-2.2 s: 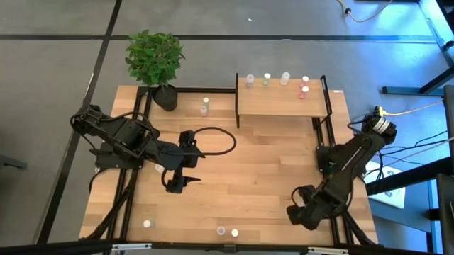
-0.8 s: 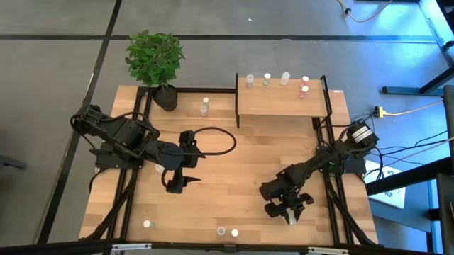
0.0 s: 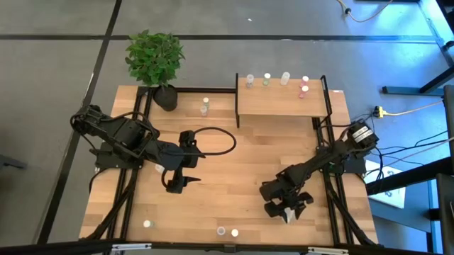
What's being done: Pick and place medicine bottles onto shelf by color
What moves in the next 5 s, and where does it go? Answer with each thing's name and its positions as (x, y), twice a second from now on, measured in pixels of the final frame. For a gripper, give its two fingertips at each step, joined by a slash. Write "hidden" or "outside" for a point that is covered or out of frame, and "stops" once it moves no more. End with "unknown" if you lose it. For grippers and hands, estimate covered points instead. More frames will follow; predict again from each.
robot's right gripper: (286, 222)/(296, 219) (280, 207)/(290, 209) (284, 209)/(295, 211) (273, 186)/(281, 178) (284, 232)/(280, 216) (294, 238)/(286, 224) (298, 239)/(287, 232) (292, 229)/(282, 223) (293, 226)/(283, 220) (295, 225)/(285, 219) (288, 242)/(286, 230)

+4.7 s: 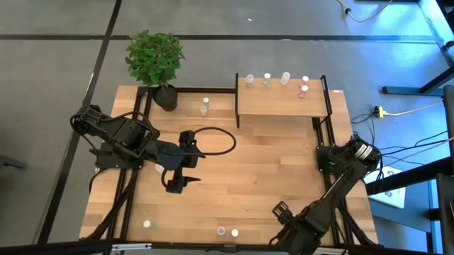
robot's right gripper: (293, 234)/(285, 225) (292, 239)/(292, 226) (296, 229)/(298, 218) (297, 228)/(299, 217) (297, 225)/(299, 215) (294, 226)/(296, 215) (294, 224)/(296, 213) (293, 226)/(294, 215) stops

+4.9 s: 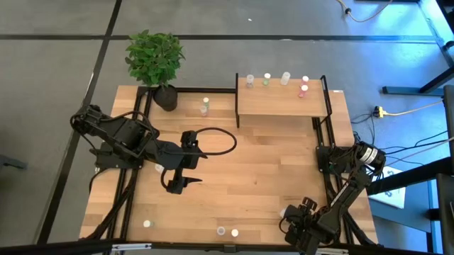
clear plastic medicine bottle: (287, 215) (287, 215) (289, 215) hidden hidden hidden hidden (297, 194) stops
robot's left gripper: (207, 159)/(202, 180) (207, 159)/(202, 180) (207, 159)/(202, 180) (207, 159)/(202, 180) (206, 161)/(201, 182) (203, 171)/(194, 192) (200, 177)/(190, 198) stops
robot's right gripper: (290, 224)/(294, 215) (290, 223)/(294, 216) (290, 222)/(293, 216) (299, 236)/(302, 229) (299, 229)/(302, 221) (303, 219)/(308, 212) (299, 211)/(305, 206) (294, 199)/(301, 195) (291, 201)/(298, 199) stops

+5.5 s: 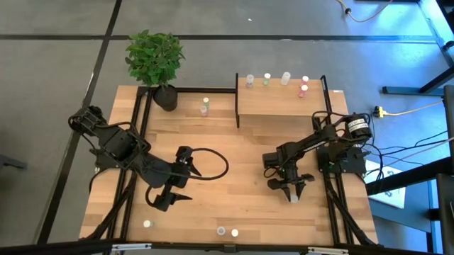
robot's left gripper: (201, 177)/(192, 198) (201, 177)/(192, 198) (201, 177)/(192, 198) (201, 177)/(192, 198) (201, 177)/(192, 198) (201, 177)/(192, 198) (200, 176)/(192, 198) (204, 164)/(199, 186) (207, 139)/(209, 160) stops
robot's right gripper: (289, 201)/(297, 200) (286, 198)/(294, 197) (284, 198)/(292, 196) (282, 195)/(290, 193) (280, 191)/(287, 189) (274, 182)/(281, 180) (265, 170)/(272, 167) (266, 176)/(272, 171) (279, 188)/(283, 181) (291, 191)/(299, 187) (292, 200)/(301, 197)

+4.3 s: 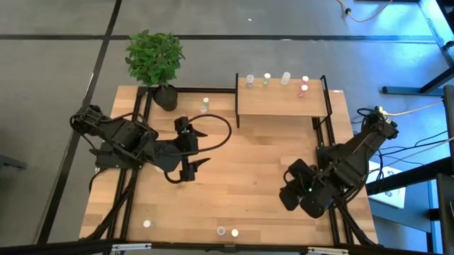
robot's right gripper: (281, 190)/(287, 184) (294, 197)/(302, 194) (289, 203)/(300, 197) (289, 199)/(304, 192) (285, 200)/(299, 192) (283, 197)/(296, 190) (283, 196)/(291, 192) (284, 196)/(290, 193) (283, 195)/(289, 192) (280, 198)/(286, 195) (282, 190)/(289, 186)

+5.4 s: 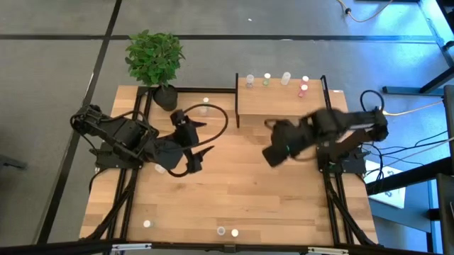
robot's left gripper: (207, 125)/(214, 145) (205, 102)/(217, 118) (206, 86)/(219, 101) (205, 81)/(219, 95) stops
robot's right gripper: (274, 157)/(280, 153) (273, 105)/(279, 103) (288, 93)/(294, 91) (286, 95)/(292, 93) (288, 95)/(294, 93) (286, 92)/(293, 90) (285, 94)/(292, 92) (286, 92)/(293, 90) stops

